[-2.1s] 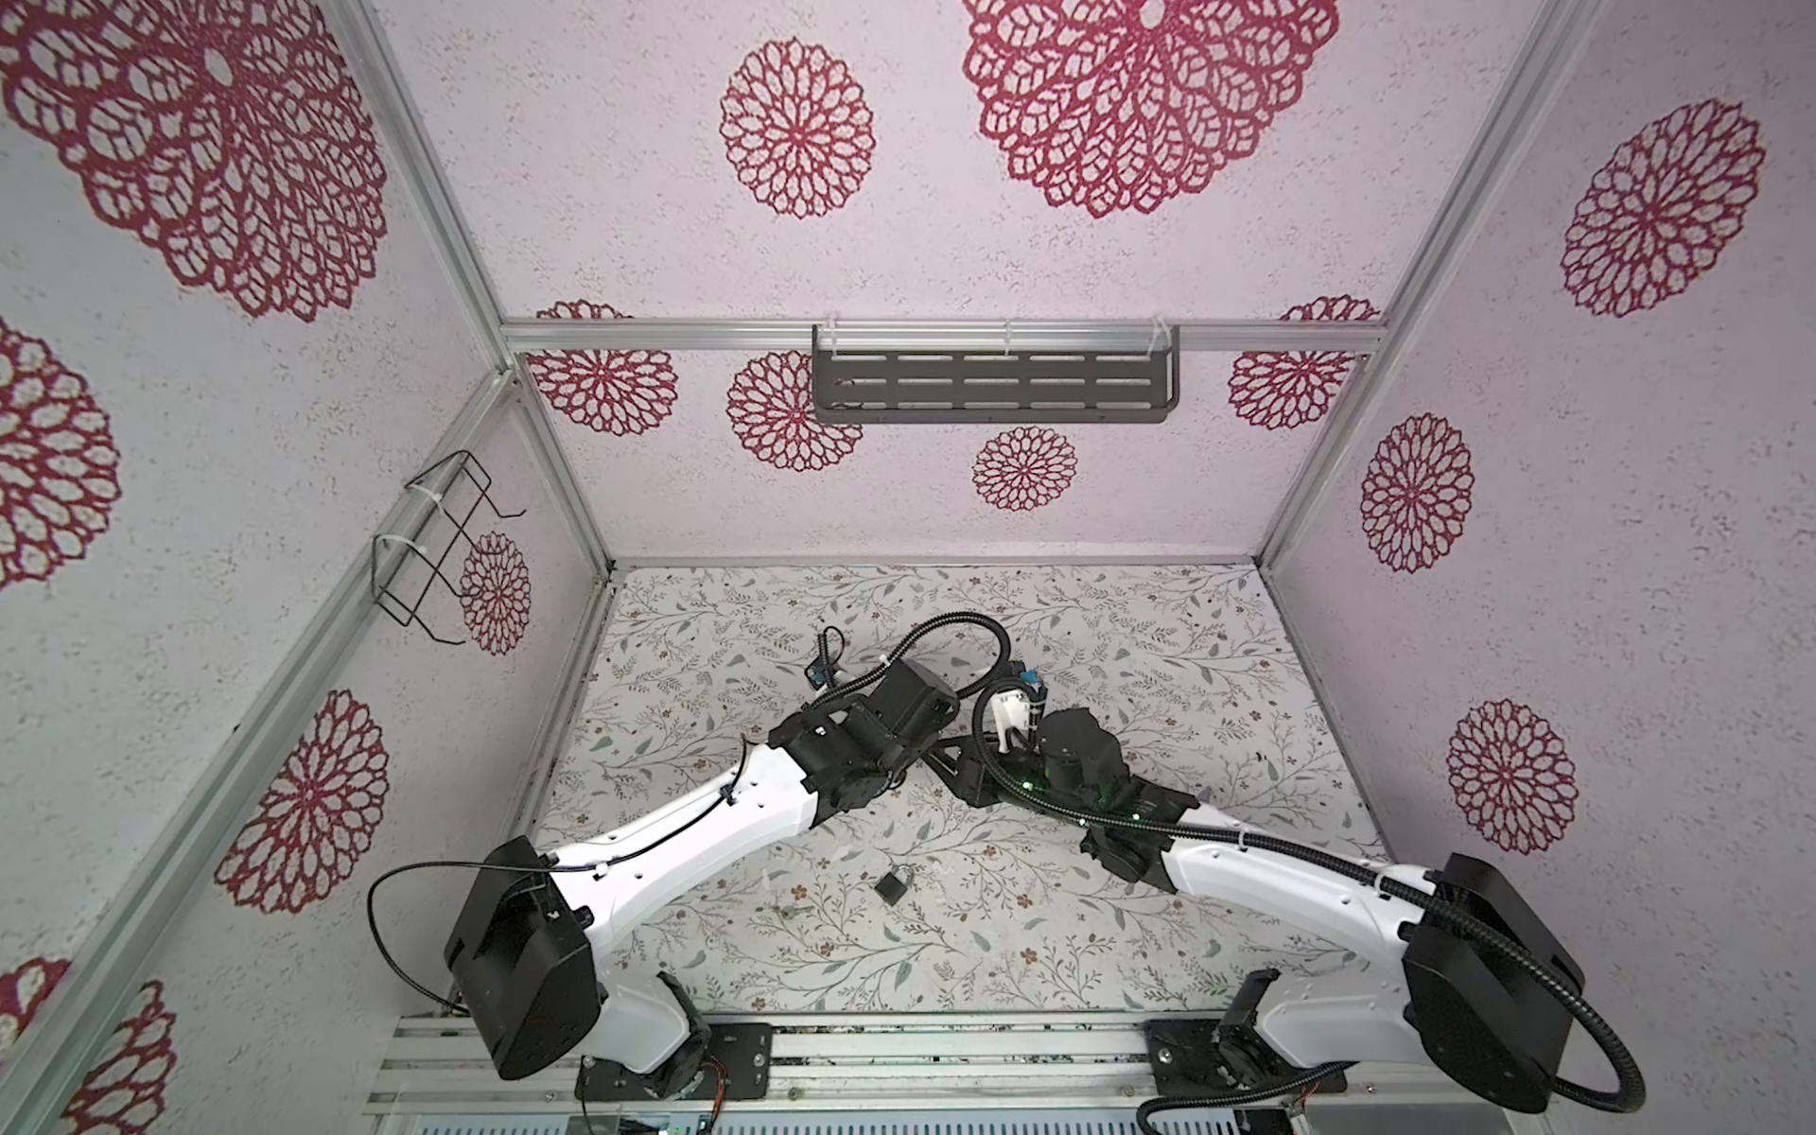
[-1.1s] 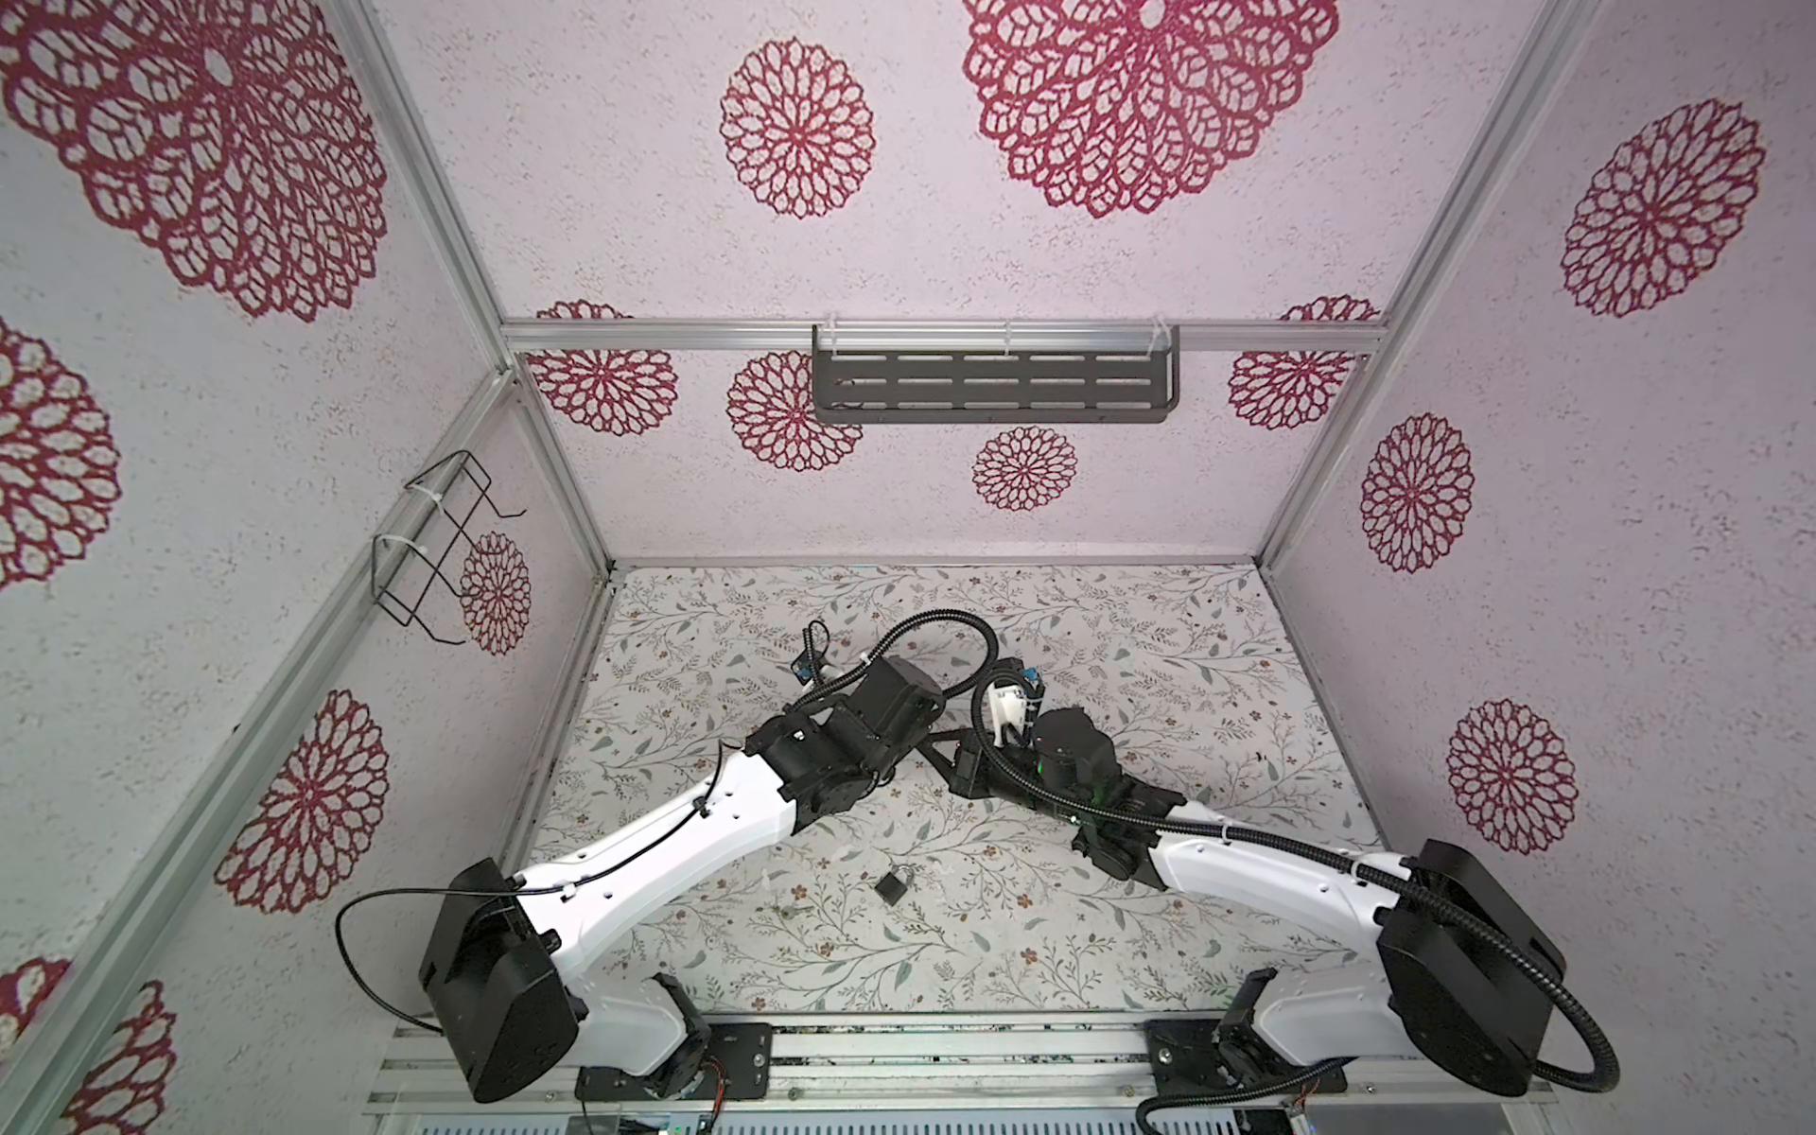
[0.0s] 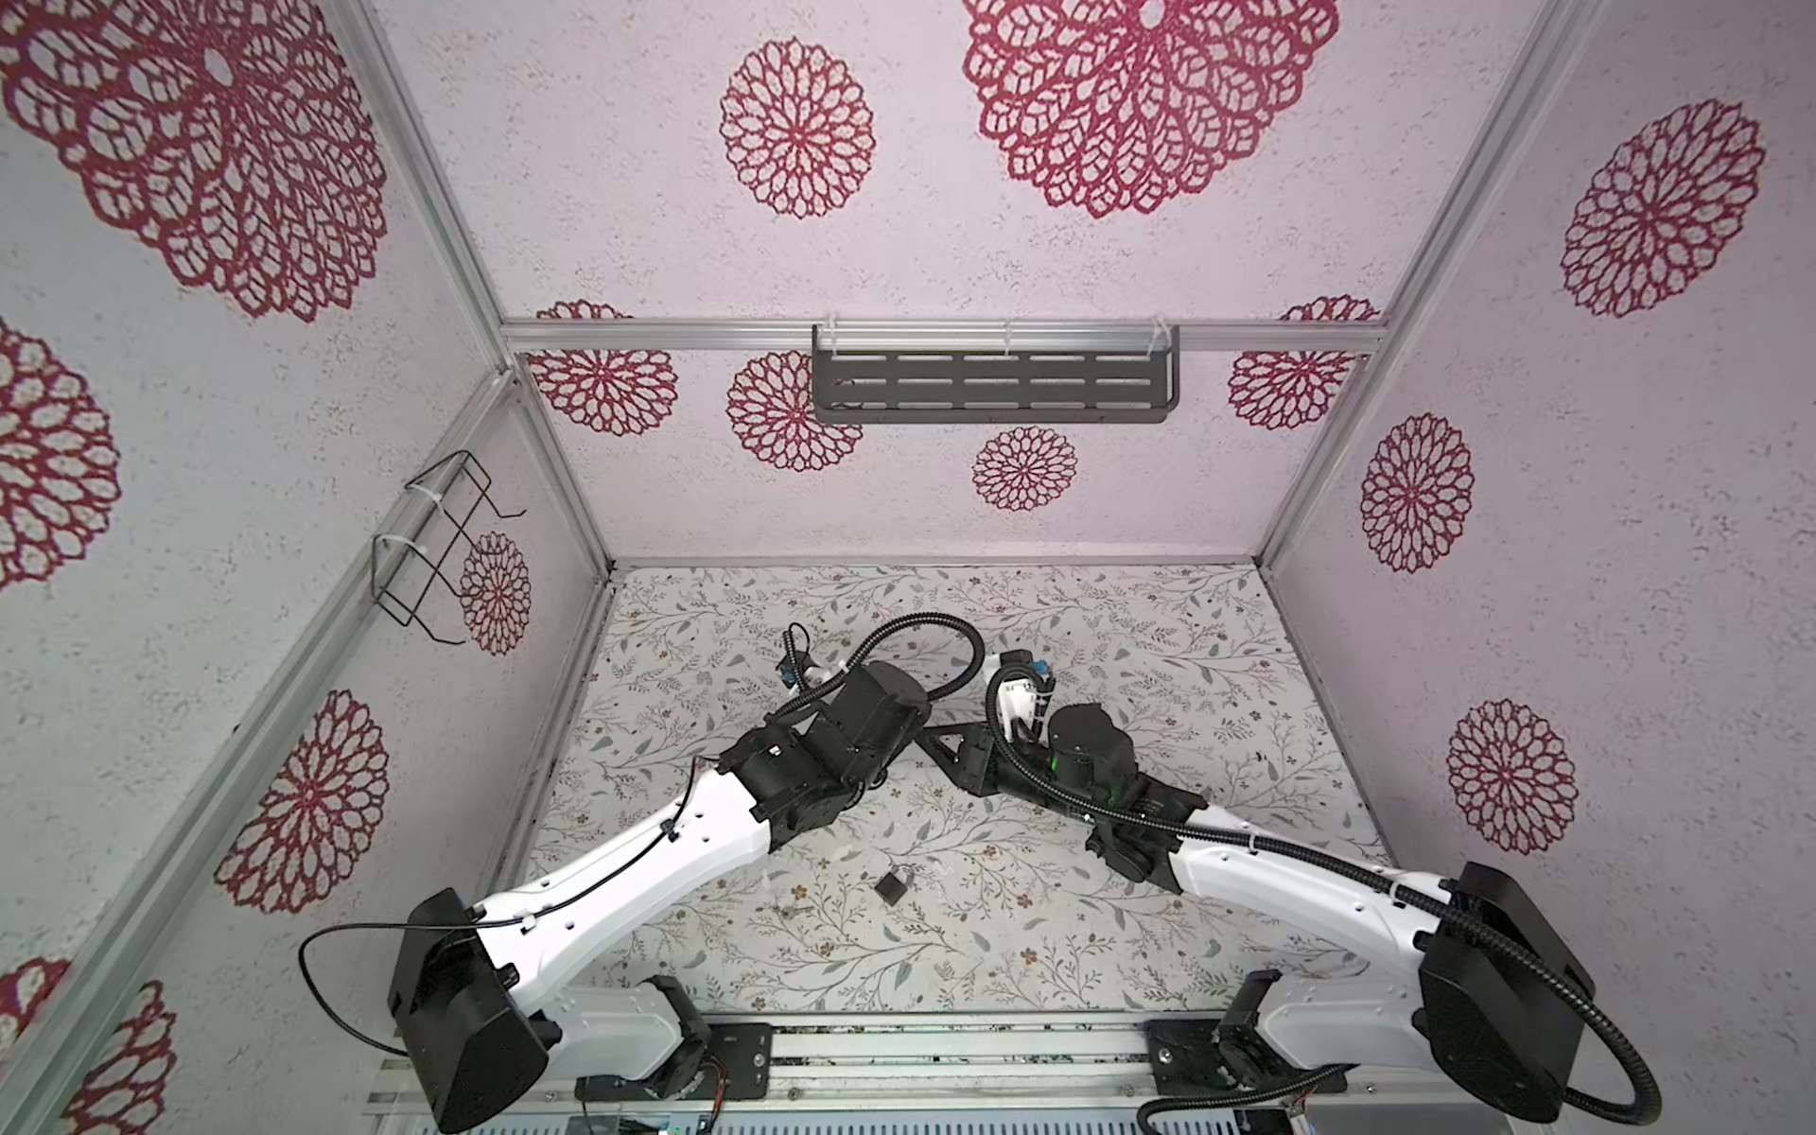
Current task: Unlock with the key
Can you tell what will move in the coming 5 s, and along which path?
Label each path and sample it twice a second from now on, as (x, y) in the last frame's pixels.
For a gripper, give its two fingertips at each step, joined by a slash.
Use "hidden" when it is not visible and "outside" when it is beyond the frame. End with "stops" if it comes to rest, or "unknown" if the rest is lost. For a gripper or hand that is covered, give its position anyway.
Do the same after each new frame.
robot's left gripper: (883, 723)/(904, 700) (880, 719)/(901, 695) (880, 718)/(901, 694) (882, 717)/(903, 693) (883, 717)/(904, 693) (880, 712)/(898, 688) (883, 712)/(899, 687) (889, 698)/(904, 676) (899, 689)/(914, 668) (880, 687)/(904, 668) (877, 691)/(908, 688)
robot's right gripper: (917, 734)/(927, 734) (914, 728)/(925, 731) (908, 725)/(916, 727) (906, 723)/(909, 724) (902, 724)/(904, 725) (899, 718)/(900, 719) (901, 718)/(902, 719) (906, 709)/(907, 710) (916, 703)/(916, 704) (916, 716)/(926, 723) (950, 722)/(978, 722)

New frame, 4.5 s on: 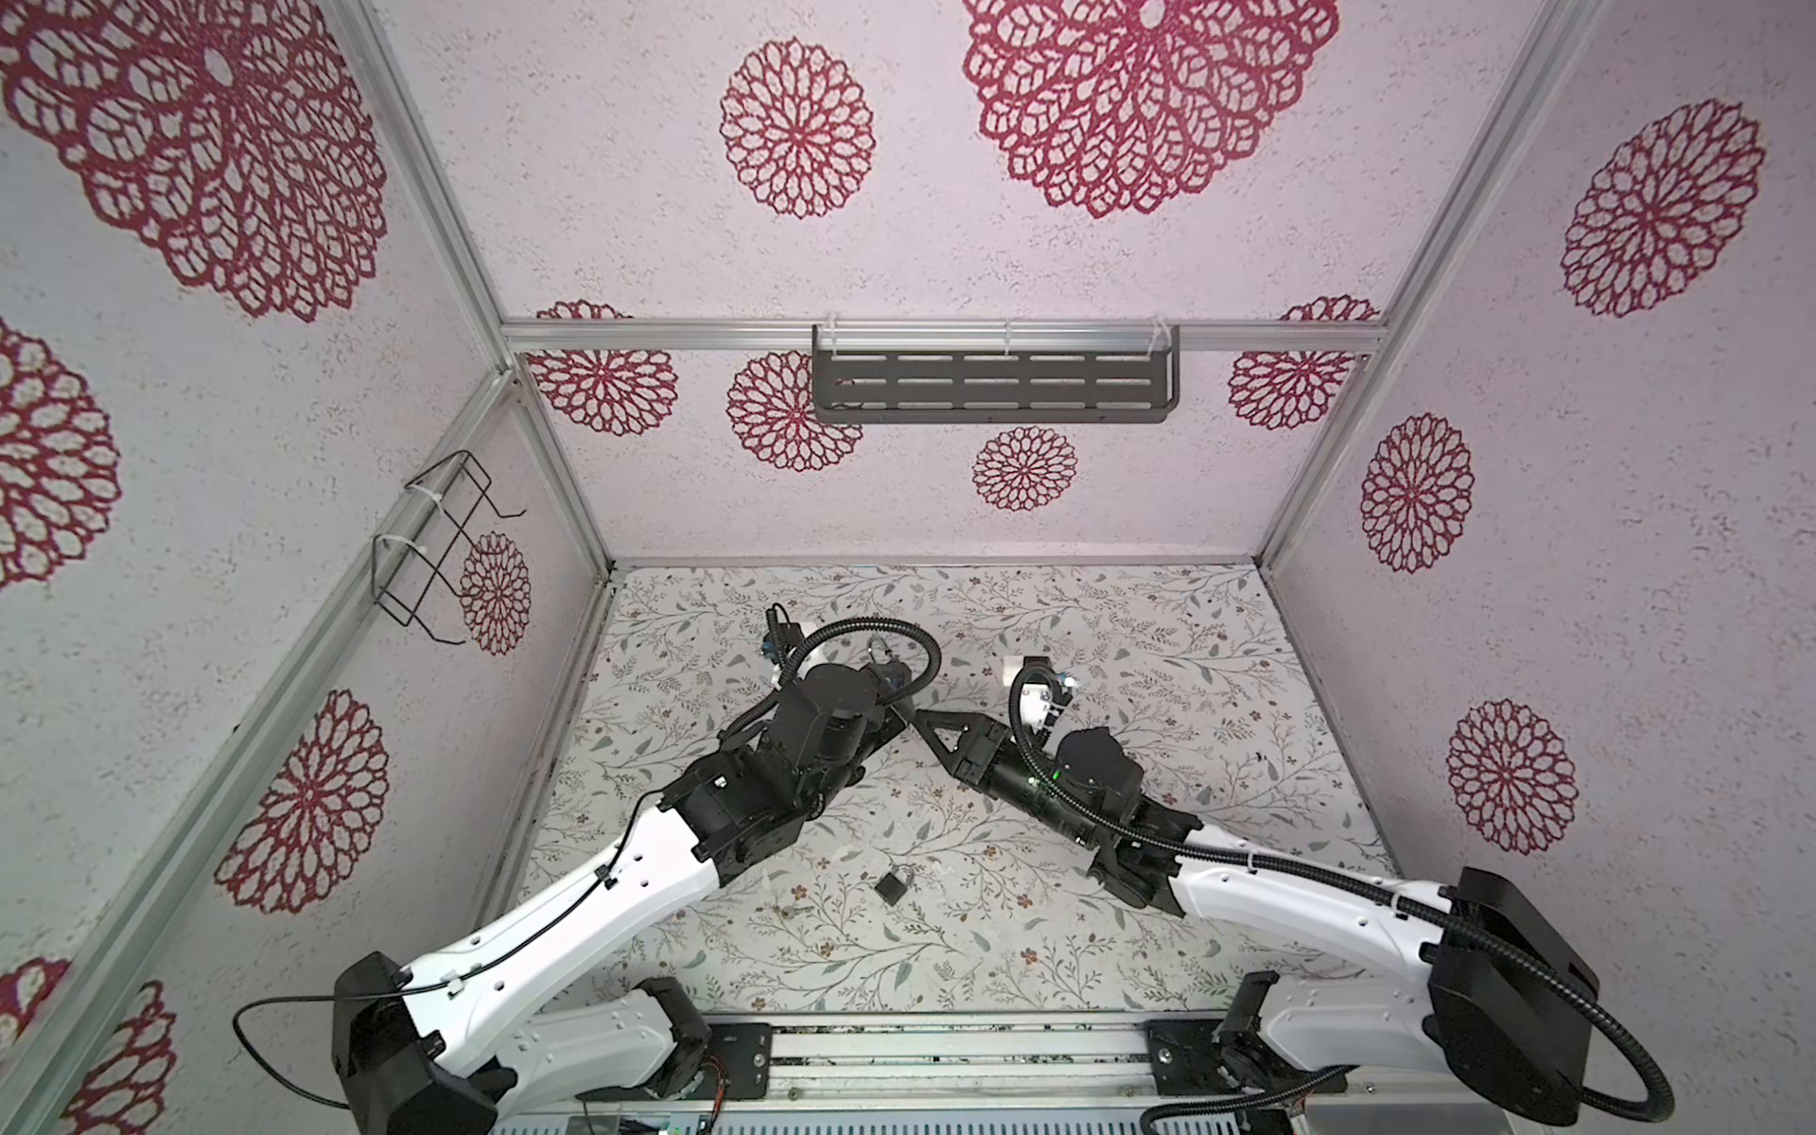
robot's left gripper: (881, 688)/(904, 669) (878, 688)/(908, 684) (885, 712)/(915, 723) (901, 712)/(930, 728) (909, 714)/(936, 732) (913, 715)/(939, 734) (913, 718)/(940, 738) (913, 719)/(939, 739) (911, 714)/(937, 733) (907, 706)/(934, 725) (894, 701)/(924, 713)
robot's right gripper: (916, 714)/(924, 721) (948, 724)/(975, 725) (955, 692)/(996, 680) (933, 692)/(980, 672) (929, 694)/(980, 668) (931, 678)/(990, 650) (935, 673)/(996, 643) (944, 679)/(1003, 648) (957, 680)/(1015, 651) (961, 685)/(1016, 656) (995, 687)/(1059, 664)

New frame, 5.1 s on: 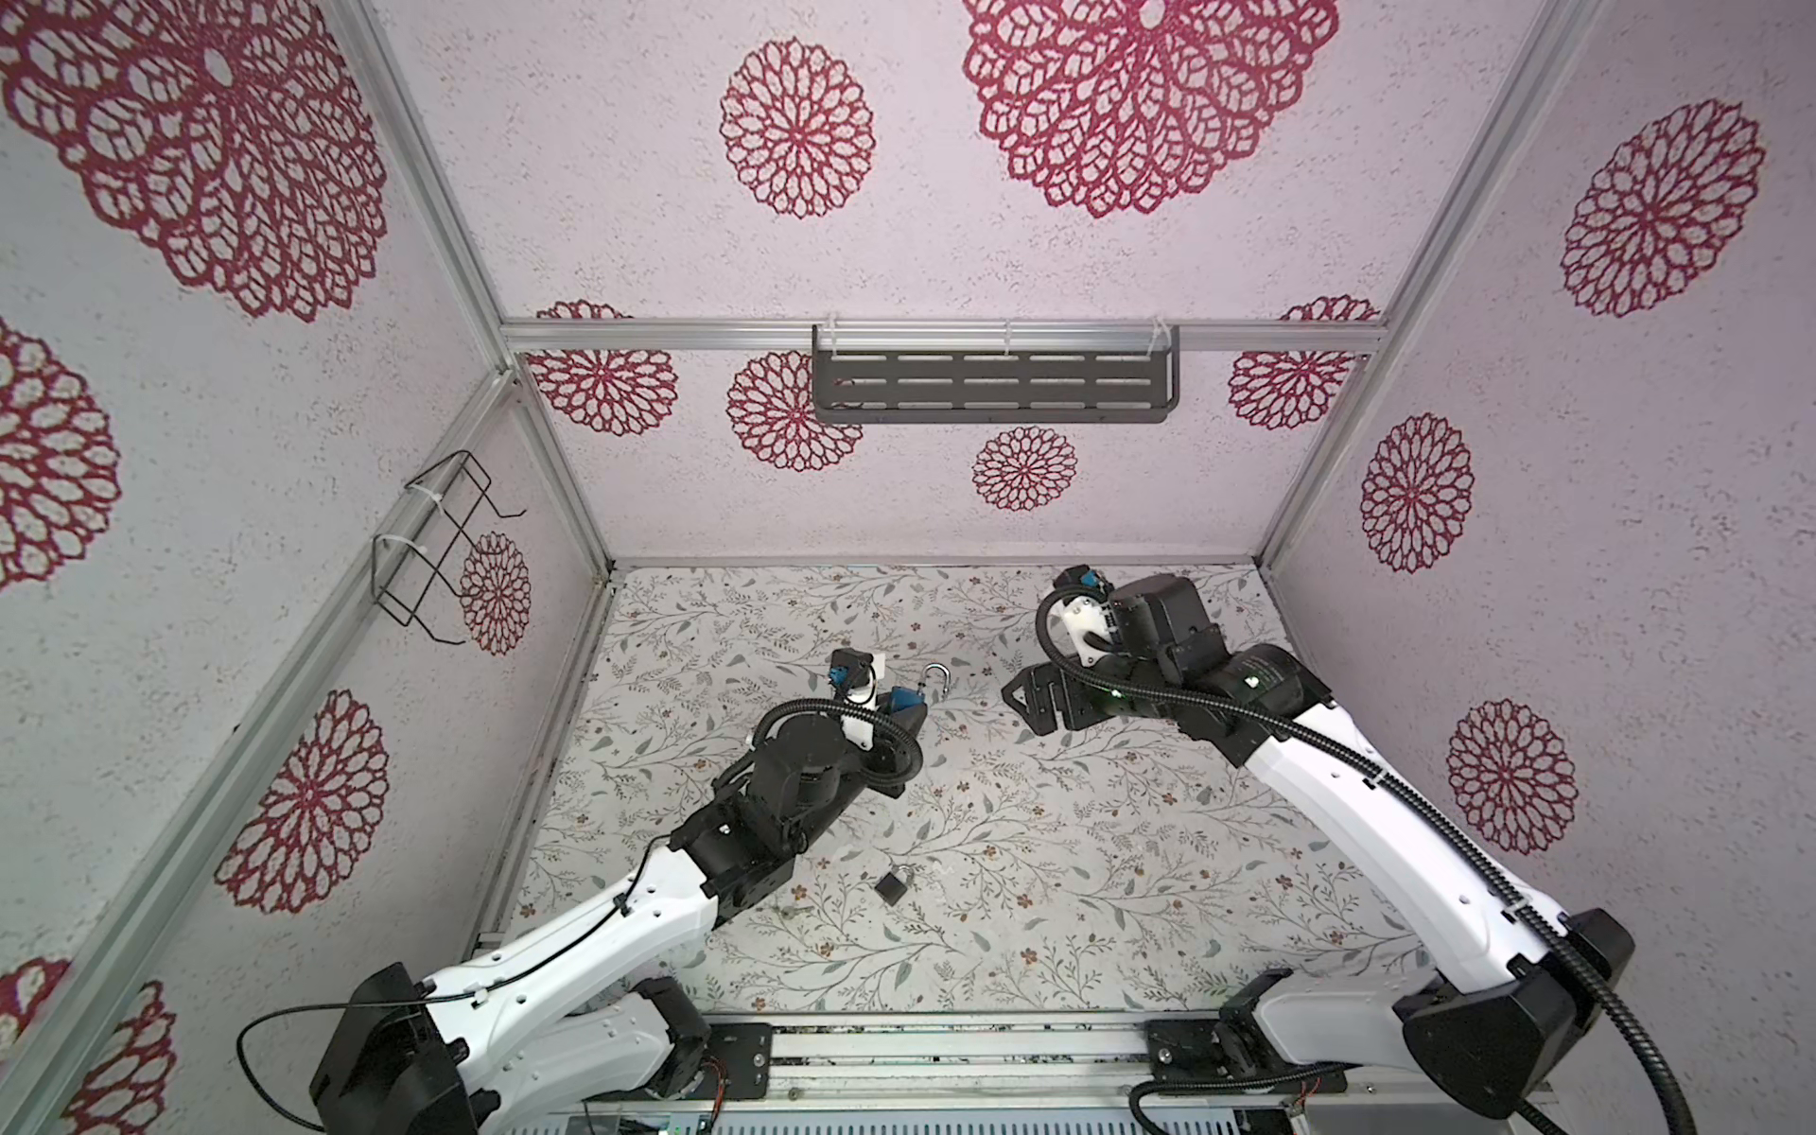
blue padlock: (908, 695) hidden hidden hidden hidden hidden (902, 735) stops
robot's left gripper: (892, 698)/(922, 708) (889, 725)/(918, 724) (872, 729)/(899, 722) (880, 731)/(906, 724) (890, 740)/(916, 734) (870, 746)/(914, 735) (823, 719)/(892, 692) (743, 756)/(813, 725) (703, 802)/(773, 764) (678, 823)/(745, 780) (664, 852)/(727, 805)
robot's right gripper: (1006, 694)/(1073, 672) (1030, 736)/(1096, 730) (1031, 762)/(1091, 768) (1030, 753)/(1087, 762) (1035, 754)/(1092, 762) (1019, 770)/(1073, 773) (972, 797)/(1028, 784) (889, 832)/(946, 808) (813, 863)/(855, 831) (792, 913)/(817, 884) (767, 919)/(787, 893)

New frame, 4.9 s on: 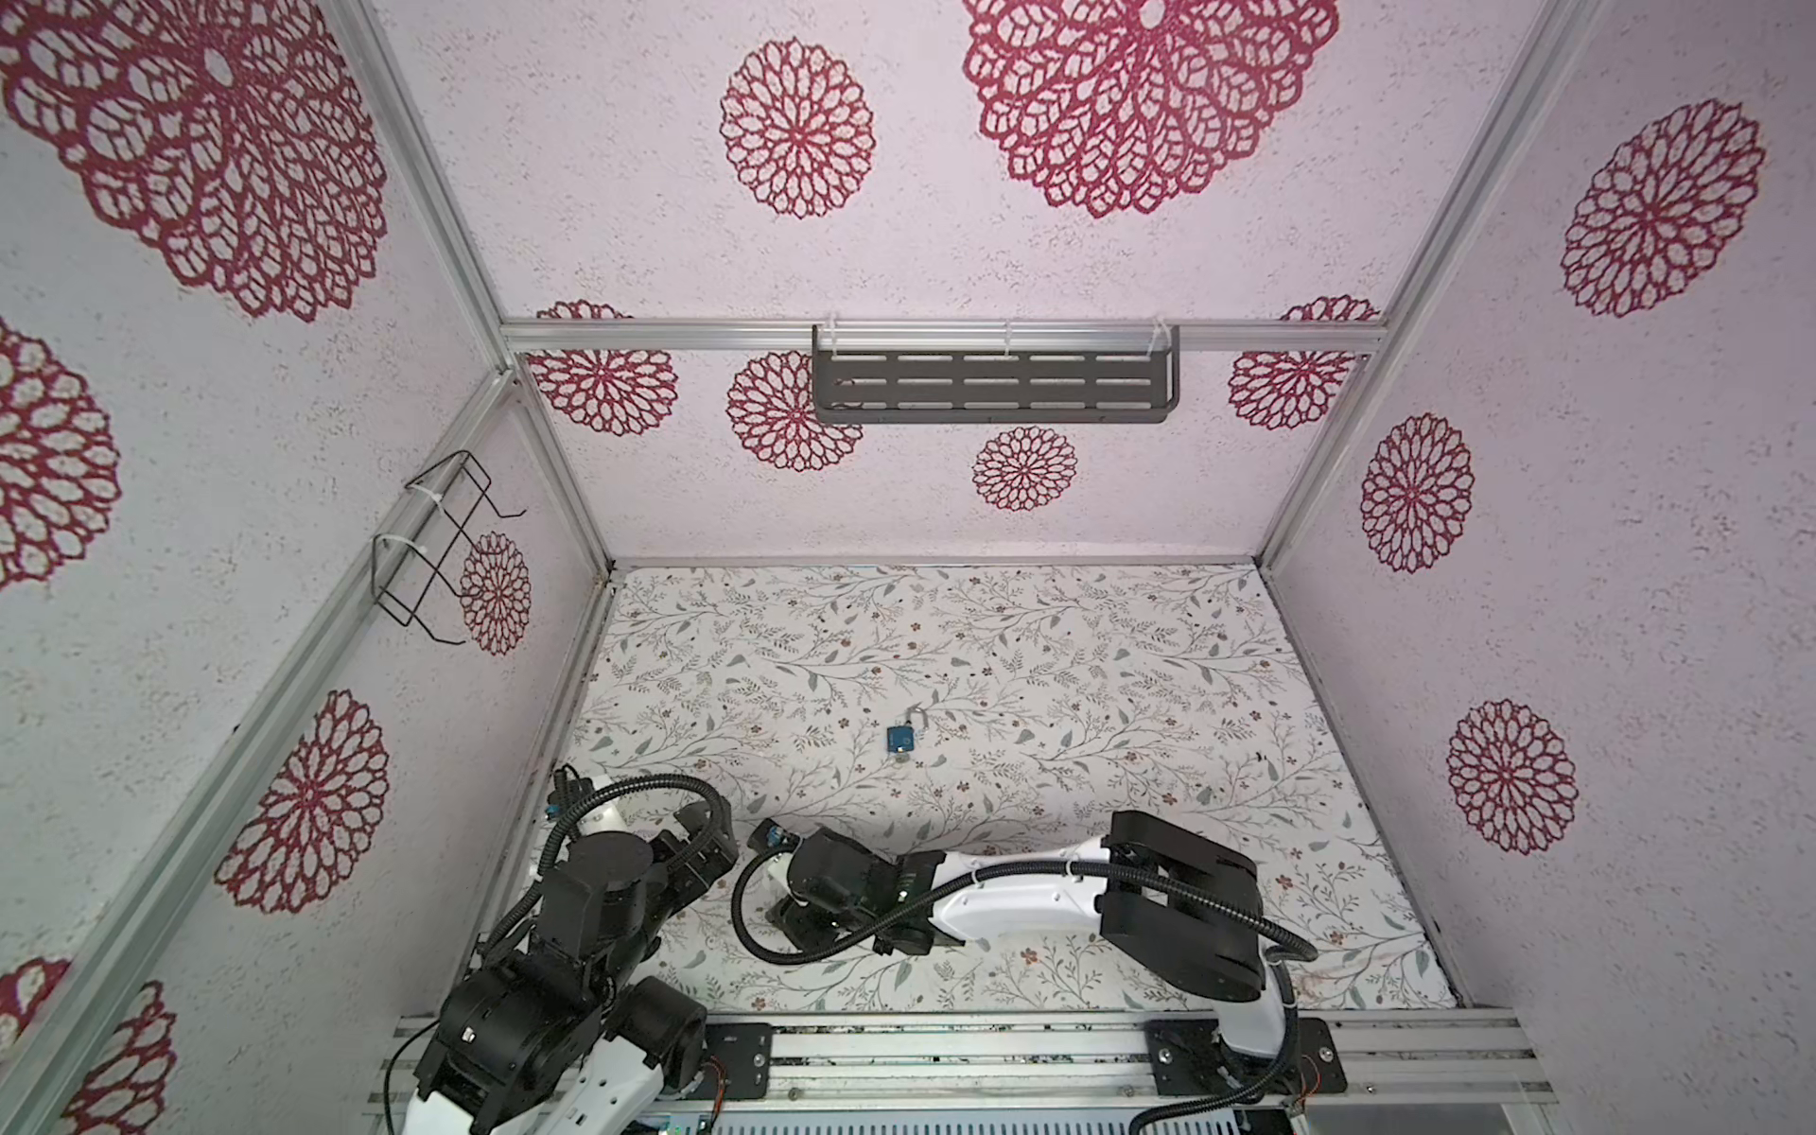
small silver key: hidden hidden hidden hidden hidden (914, 803) (893, 785) (868, 762) (856, 756) stops
robot's left gripper: (665, 850)/(729, 803) (659, 857)/(721, 808) (662, 857)/(724, 808) (668, 845)/(729, 798) (723, 789)/(786, 761) (800, 779)/(852, 781) (840, 770)/(878, 764) (865, 754)/(881, 713) (874, 744)/(872, 694) (859, 732)/(853, 697) (857, 734)/(856, 715)
robot's right gripper: (770, 919)/(790, 892) (769, 919)/(783, 900) (777, 916)/(783, 908) (804, 880)/(806, 878) (863, 817)/(865, 816) (918, 805)/(920, 803) (926, 795)/(928, 794) (885, 765)/(887, 763) (851, 752)/(853, 750) (859, 756)/(861, 754) (867, 753)/(869, 751)

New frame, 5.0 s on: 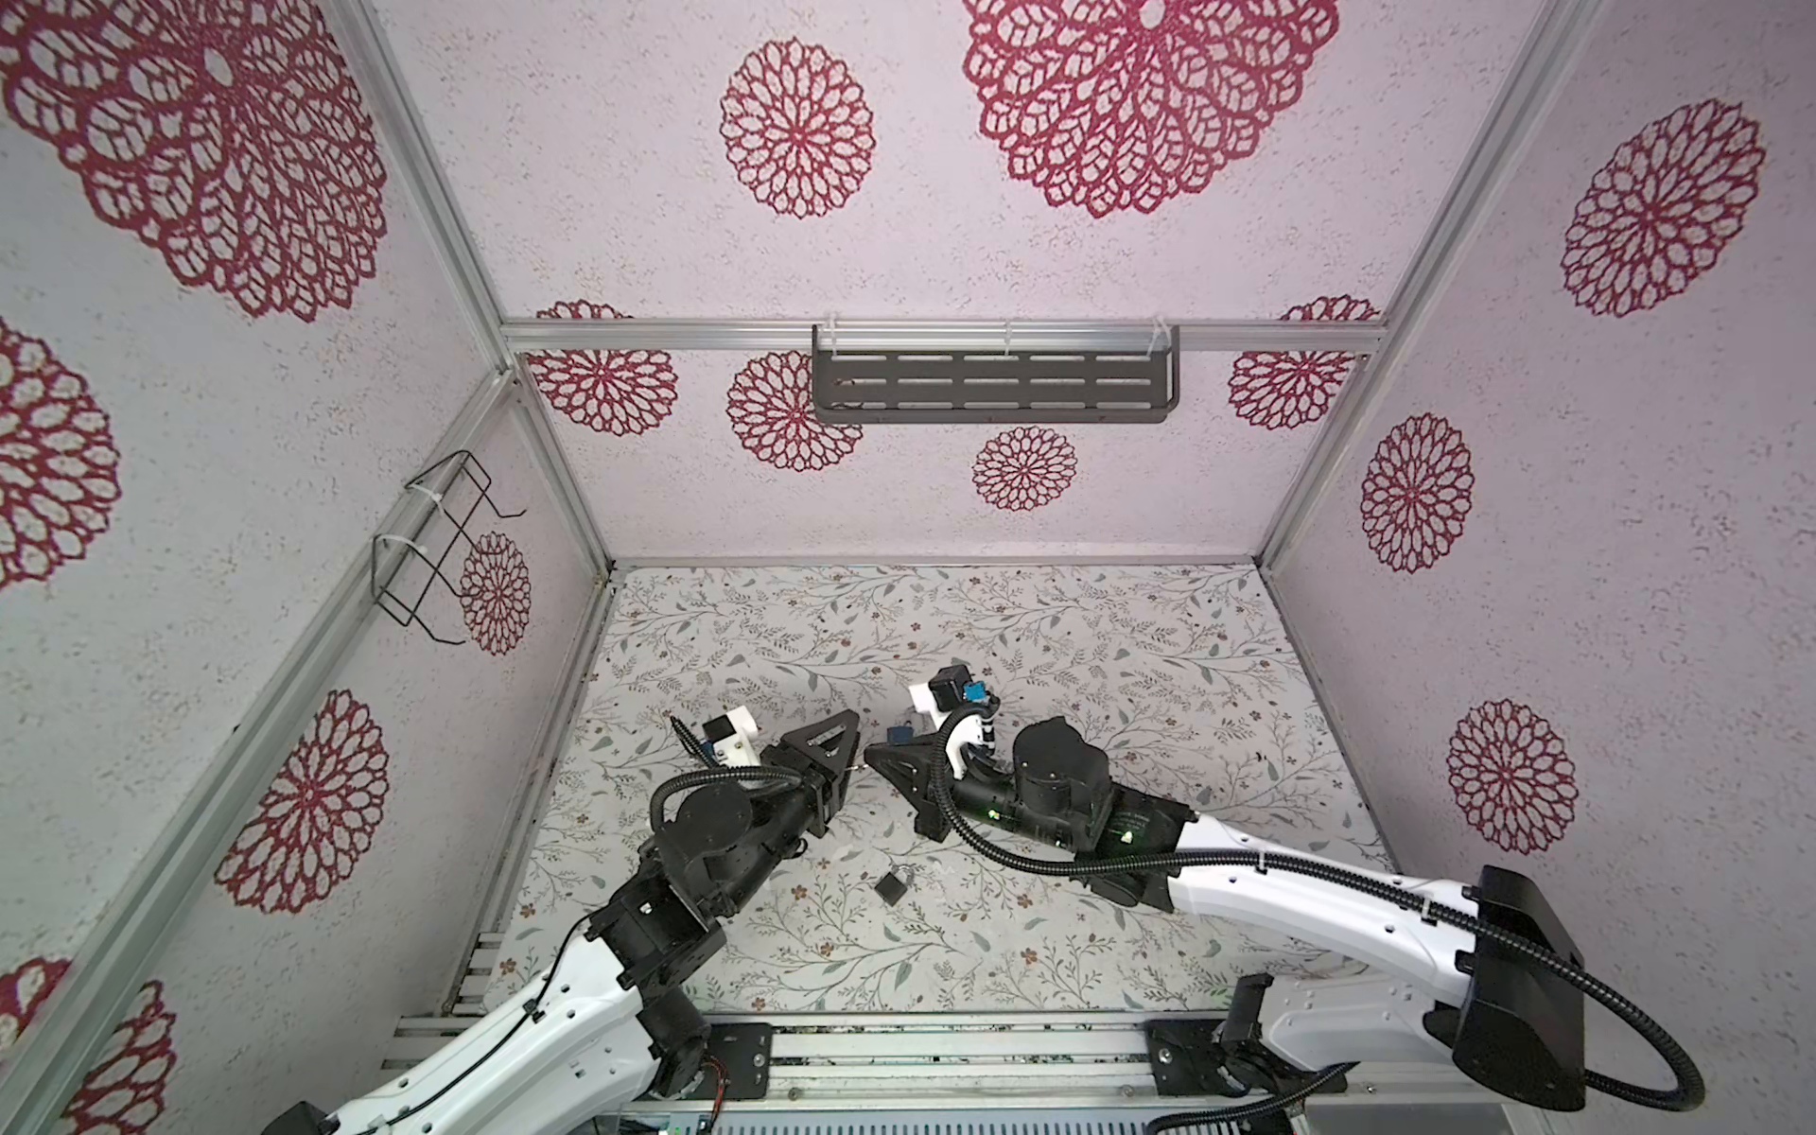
small silver key: (857, 752) (857, 752) hidden hidden hidden (897, 749) (899, 749) (903, 746) (910, 742) (931, 738) hidden
robot's left gripper: (857, 734)/(856, 715) (859, 730)/(859, 724) (858, 727)/(858, 725) (860, 716)/(861, 714) (889, 708)/(890, 707) (916, 713)/(918, 713) (918, 708)/(919, 708) (920, 707)/(921, 707) (920, 705)/(922, 705) (886, 715)/(912, 712) (865, 803)/(915, 791)
robot's right gripper: (867, 753)/(869, 751) (868, 753)/(869, 751) (864, 754)/(872, 745) (878, 755)/(904, 727) (914, 755)/(937, 739) (906, 753)/(917, 747) (908, 753)/(914, 751) (908, 748)/(911, 748) (911, 744)/(912, 743) (955, 747)/(955, 747) (993, 794)/(994, 794)

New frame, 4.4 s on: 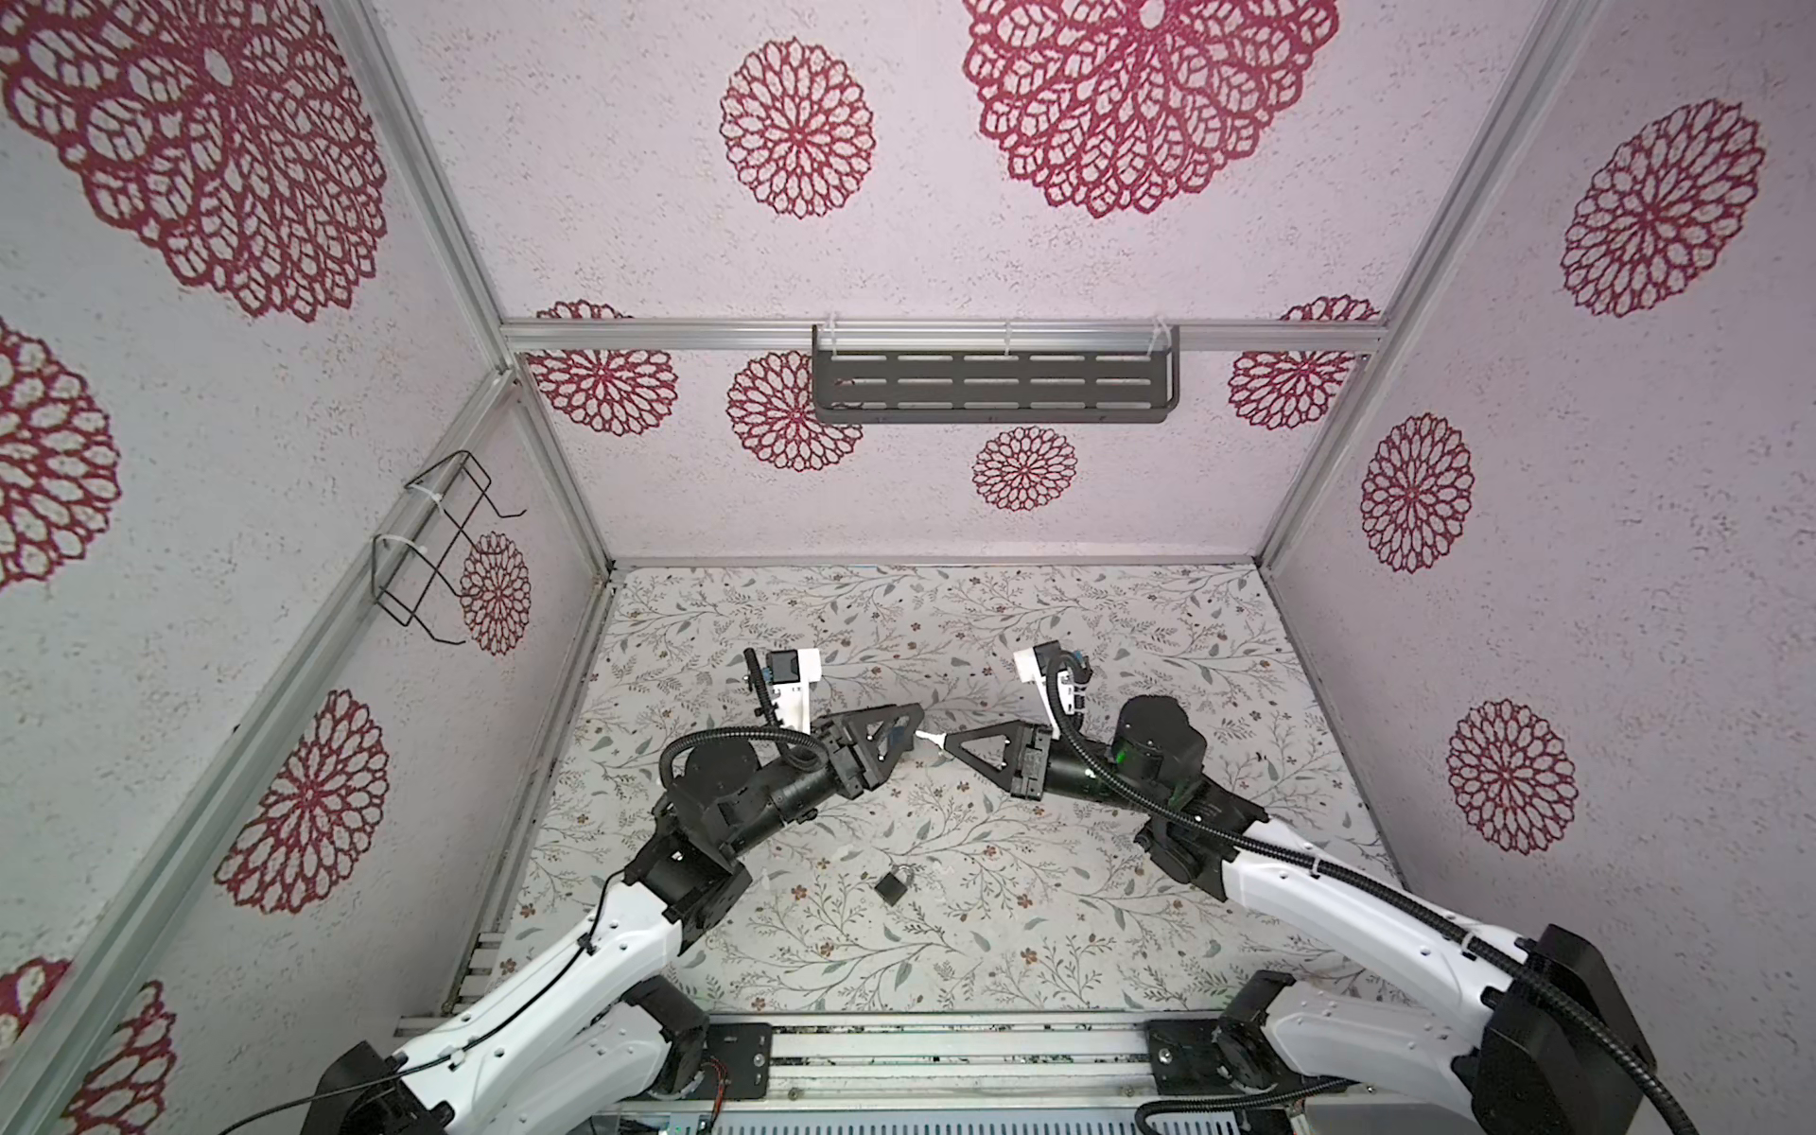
robot's left gripper: (897, 710)/(919, 710) (865, 781)/(909, 769) (864, 852)/(924, 845) (873, 871)/(933, 865) (876, 878)/(936, 870) (878, 891)/(940, 880) (884, 900)/(947, 888) (889, 884)/(949, 871) (885, 896)/(939, 884) (882, 901)/(931, 888) (886, 896)/(923, 885)
robot's right gripper: (946, 741)/(947, 741) (984, 783)/(985, 783) (1011, 822)/(1012, 822) (1014, 819)/(1015, 819) (1016, 815)/(1017, 816) (1016, 813)/(1017, 813) (1020, 808)/(1021, 808) (1024, 807)/(1026, 807) (1034, 809)/(1036, 809) stops

